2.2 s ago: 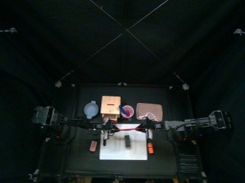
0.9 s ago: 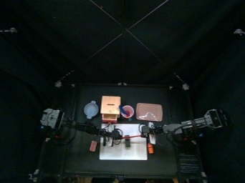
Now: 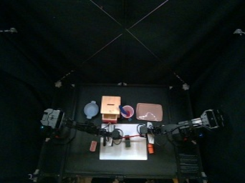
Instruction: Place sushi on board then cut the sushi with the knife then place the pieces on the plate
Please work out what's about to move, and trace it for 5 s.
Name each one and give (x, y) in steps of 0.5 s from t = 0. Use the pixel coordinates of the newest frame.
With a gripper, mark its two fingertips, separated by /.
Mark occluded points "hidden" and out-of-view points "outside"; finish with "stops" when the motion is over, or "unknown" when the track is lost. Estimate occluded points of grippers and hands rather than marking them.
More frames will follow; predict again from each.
dark green sushi piece: (127, 137) (127, 136) (127, 134) (126, 132) stops
robot's left gripper: (121, 140)/(121, 142) (121, 140)/(121, 142) (121, 137)/(120, 139) (120, 134)/(120, 136) (121, 140)/(120, 142) stops

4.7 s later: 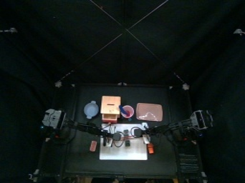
red knife: (131, 137) (132, 140) (132, 142) (132, 142) (132, 142) (132, 142) (132, 142) (131, 143) (131, 144) (131, 143) (133, 143)
robot's left gripper: (121, 140)/(120, 142) (121, 144)/(120, 147) (122, 146)/(121, 148) (121, 145)/(120, 147) (121, 145)/(120, 148) (121, 145)/(120, 147) (121, 145)/(120, 147) (121, 145)/(120, 147) (121, 147)/(120, 149) (121, 145)/(120, 147) (123, 140)/(121, 145)
robot's right gripper: (137, 135)/(137, 134) (140, 141)/(139, 139) (140, 141)/(140, 140) (140, 142)/(139, 140) (139, 142)/(139, 140) (139, 142)/(139, 140) (139, 142)/(139, 140) (139, 142)/(139, 141) (139, 145)/(139, 143) (139, 143)/(138, 142) (140, 141)/(140, 139)

